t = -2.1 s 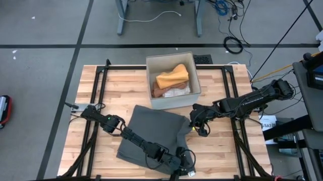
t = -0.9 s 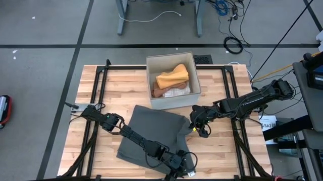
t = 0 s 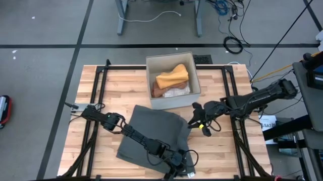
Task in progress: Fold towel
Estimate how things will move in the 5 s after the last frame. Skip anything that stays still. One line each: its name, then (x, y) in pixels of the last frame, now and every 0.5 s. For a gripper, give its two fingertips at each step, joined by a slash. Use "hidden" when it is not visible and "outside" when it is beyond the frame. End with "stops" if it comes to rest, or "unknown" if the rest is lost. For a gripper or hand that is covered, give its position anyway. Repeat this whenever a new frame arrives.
robot's left gripper: (186, 172)/(182, 179) (182, 166)/(178, 173) (177, 157)/(174, 165) (175, 156)/(172, 163) (174, 164)/(171, 172) (176, 165)/(173, 173) (180, 169)/(176, 177) (181, 160)/(179, 169) (180, 155)/(180, 164) (175, 167)/(172, 177) (176, 151)/(177, 161)
robot's right gripper: (188, 128)/(187, 126) (195, 129)/(192, 122) (205, 145)/(201, 138) (202, 157)/(198, 150) (199, 170)/(194, 163) (195, 171)/(190, 165) (188, 163)/(188, 163) (182, 157)/(182, 157) (179, 151)/(179, 151) stops

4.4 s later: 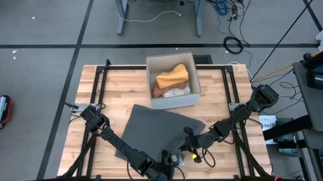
robot's left gripper: (176, 164)/(174, 174) (177, 156)/(176, 166) (174, 147)/(177, 156) (182, 142)/(185, 151) (177, 139)/(179, 148) (175, 144)/(175, 147) (175, 147)/(175, 147) (174, 148)/(174, 148) (173, 150)/(173, 150) (172, 150)/(172, 150) (175, 154)/(175, 154)
robot's right gripper: (178, 150)/(178, 150) (178, 150)/(178, 150) (178, 149)/(178, 149) (177, 146)/(177, 146) (176, 144)/(176, 144) (176, 144)/(176, 144) (185, 147)/(184, 142) (193, 143)/(192, 137) (195, 138)/(195, 132) (194, 134)/(194, 128) (193, 131)/(194, 126)

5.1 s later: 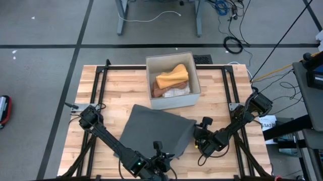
robot's left gripper: (175, 155)/(175, 156) (175, 157)/(175, 157) (174, 158)/(174, 158) (174, 157)/(174, 157) (174, 157)/(174, 157) (175, 155)/(175, 155) (177, 152)/(177, 152) (179, 150)/(179, 150) (181, 156)/(181, 156) stops
robot's right gripper: (193, 130)/(195, 124) (197, 124)/(197, 124) (197, 130)/(197, 130) (196, 139)/(197, 133) (198, 139)/(199, 134) (193, 140)/(195, 134) (190, 144)/(192, 138) (189, 142)/(191, 136) (194, 133)/(196, 129) (193, 133)/(194, 132) (193, 134)/(193, 133)

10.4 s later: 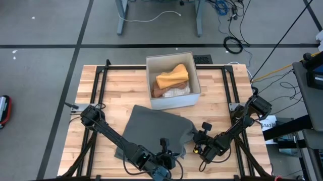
dark gray towel: (155, 137) (154, 137) (153, 137) (154, 144) (153, 147) (149, 146) (146, 146) stops
robot's left gripper: (180, 155)/(180, 155) (180, 155)/(180, 155) (180, 156)/(180, 156) (173, 171)/(173, 171) outside (154, 178)/(154, 178) (148, 177)/(148, 177) (140, 172)/(140, 172) (136, 166)/(138, 170) (127, 162)/(130, 167) (120, 163)/(123, 168)
robot's right gripper: (191, 135)/(192, 133) (189, 134)/(189, 133) (187, 137)/(187, 136) (191, 147)/(191, 147) (194, 160)/(194, 160) (186, 153)/(186, 153) (175, 144)/(175, 144) (167, 141)/(167, 140) (166, 136)/(163, 132) (171, 134)/(168, 129) (181, 152)/(177, 148)

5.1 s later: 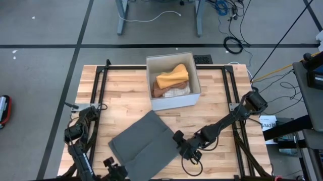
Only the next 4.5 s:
dark gray towel: (145, 146) (145, 145) (145, 145) (145, 144) (146, 143) (147, 142) (151, 143) (156, 144) (158, 147) (158, 148)
robot's left gripper: (123, 165)/(126, 171) (138, 176)/outside (144, 180)/outside (147, 176)/outside (146, 175)/(147, 177) (146, 174)/(146, 174) (146, 172)/(146, 172) (143, 168)/(143, 168) (145, 175)/(145, 175) (147, 173)/(147, 174)
robot's right gripper: (181, 153)/(177, 149) (180, 148)/(177, 144) (179, 148)/(178, 147) (177, 146)/(177, 146) (177, 146)/(177, 146) (179, 144)/(179, 144) (183, 150)/(183, 150) (186, 150)/(186, 150) (192, 157)/(192, 157) (188, 149)/(188, 149)

